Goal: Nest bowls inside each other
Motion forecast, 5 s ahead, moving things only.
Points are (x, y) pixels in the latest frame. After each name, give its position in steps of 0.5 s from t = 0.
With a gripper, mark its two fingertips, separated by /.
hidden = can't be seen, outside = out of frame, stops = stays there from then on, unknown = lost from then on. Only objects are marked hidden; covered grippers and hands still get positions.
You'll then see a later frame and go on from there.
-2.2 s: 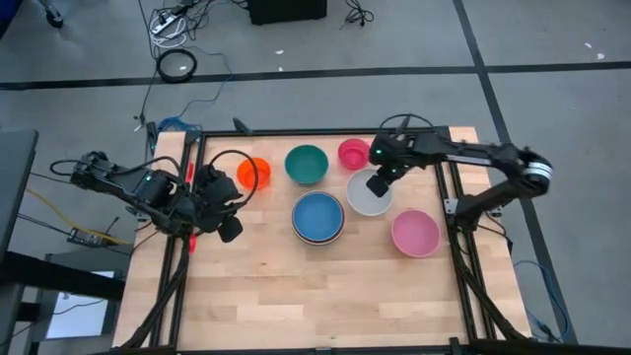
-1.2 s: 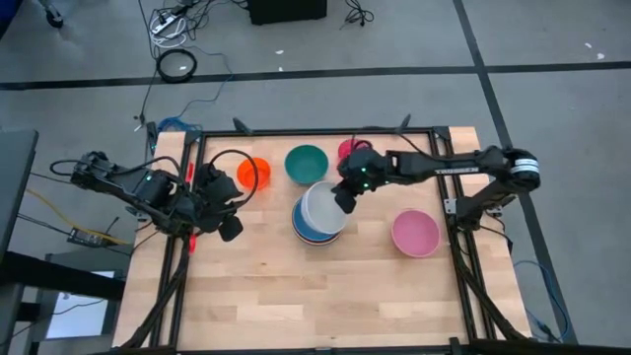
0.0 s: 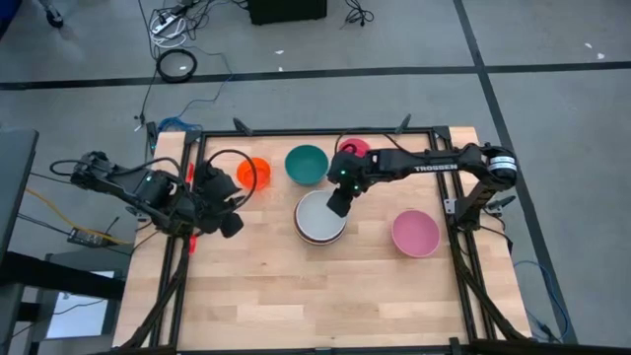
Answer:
robot's left gripper: (241, 190)/(245, 196) (243, 176)/(247, 182) (268, 153)/(270, 160) (286, 148)/(288, 152) (291, 157)/(294, 159) (289, 149)/(292, 152) (284, 145)/(289, 151) (287, 152)/(293, 157) (290, 156)/(293, 158) (298, 147)/(298, 147) (301, 161)/(301, 161)
robot's right gripper: (332, 201)/(336, 196) (351, 176)/(355, 170) (360, 177)/(365, 171) (361, 185)/(365, 179) (363, 186)/(368, 180) (364, 186)/(368, 180) (364, 186)/(368, 180) (364, 186)/(369, 180) (364, 186)/(369, 180) (366, 186)/(370, 180) (374, 184)/(379, 178)

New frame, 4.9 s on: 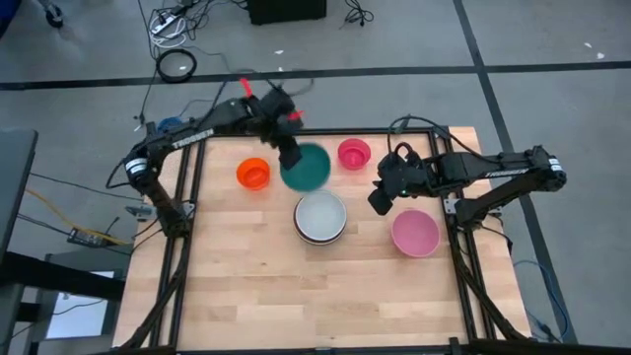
teal bowl: (305, 167) (315, 204) (319, 208) (319, 215) stops
robot's left gripper: (300, 148)/(300, 148) (310, 181)/(310, 181) (313, 186)/(313, 186) (312, 188)/(313, 191) (312, 194)/(313, 197) (313, 191)/(315, 198) (313, 183)/(317, 192) (312, 176)/(315, 186) (313, 175)/(317, 186) (313, 180)/(316, 191) (312, 183)/(316, 193)

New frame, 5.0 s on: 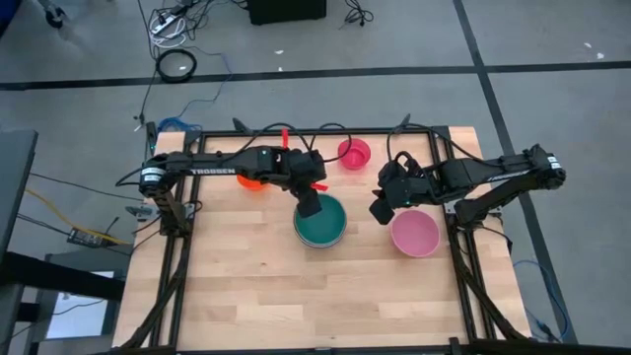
light pink bowl: (415, 234) (415, 234) (415, 234) (415, 234) (395, 224) (346, 203) (331, 207) (324, 217) stops
robot's left gripper: (312, 183)/(316, 193) (259, 159)/(265, 170) (242, 176)/(247, 187) (242, 185)/(248, 195) (244, 185)/(249, 195) (238, 176)/(244, 186) (232, 170)/(239, 179) (246, 179)/(253, 187) stops
robot's right gripper: (374, 192)/(378, 186) (408, 220)/(412, 216) (399, 249)/(404, 244) (399, 252)/(404, 248) (394, 246)/(394, 246) (345, 221)/(345, 221) (326, 227)/(326, 227) (326, 239)/(327, 237) (328, 239)/(329, 229) (337, 239)/(338, 231) (332, 227)/(333, 218)

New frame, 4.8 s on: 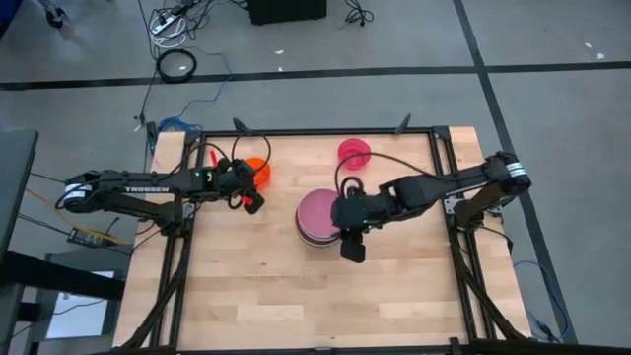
small orange bowl: (253, 174) (253, 174) (253, 174) (254, 174) (264, 177) (281, 180) (297, 184) (314, 198) (321, 206) (323, 211) (323, 214)
robot's left gripper: (250, 179)/(257, 186) (250, 180)/(255, 189) (254, 182)/(255, 192) (256, 183)/(258, 192) (261, 186)/(261, 187) (277, 169)/(277, 169) (295, 196)/(295, 196) (311, 221)/(311, 221) (322, 226)/(322, 226) (323, 222)/(322, 227) (326, 213)/(326, 221)
robot's right gripper: (333, 237)/(334, 228) (336, 222)/(337, 212) (345, 219)/(346, 210) (345, 220)/(347, 210) (352, 208)/(355, 199) (363, 173)/(368, 167) (357, 160)/(360, 155) (358, 156)/(361, 151) (359, 150)/(362, 146) (360, 151)/(364, 147) (359, 158)/(362, 153)

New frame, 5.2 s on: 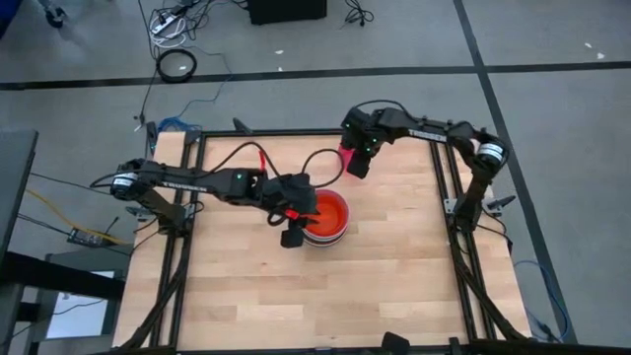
small magenta bowl: (354, 154) (354, 154) (355, 155) (355, 156) (352, 161) (348, 168) (343, 176) (333, 192) (323, 208) stops
robot's left gripper: (319, 214)/(319, 221) (315, 214)/(315, 221) (318, 212)/(317, 220) (318, 211)/(317, 219) (320, 211)/(319, 219) (304, 203)/(304, 211) (293, 189)/(294, 197) (276, 176)/(277, 184) (266, 180)/(267, 188) (261, 185)/(263, 192) (260, 185)/(262, 191)
robot's right gripper: (356, 162)/(358, 157) (351, 170)/(353, 165) (348, 169)/(350, 162) (352, 175)/(354, 168) (358, 173)/(359, 171) (356, 168)/(356, 168) (343, 195)/(343, 195) (330, 216)/(330, 216) (327, 226)/(327, 226) (328, 231)/(328, 225) (326, 250)/(322, 241)

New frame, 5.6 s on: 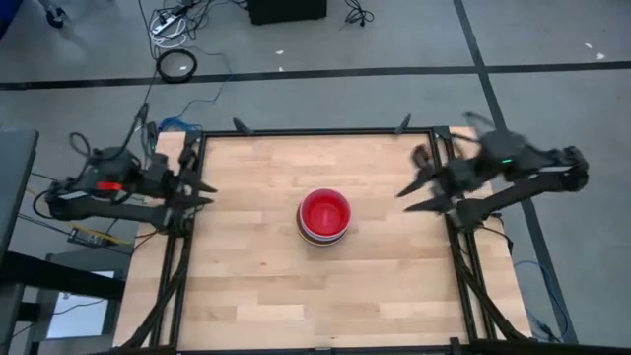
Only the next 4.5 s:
robot's left gripper: (221, 191)/(218, 200) (215, 196)/(212, 205) (235, 213)/(233, 221) (246, 210)/(245, 217) stops
robot's right gripper: (399, 213)/(392, 201) (427, 199)/(422, 189) (399, 220)/(395, 210) (389, 215)/(387, 206) (387, 214)/(385, 205) (386, 208)/(385, 199) stops

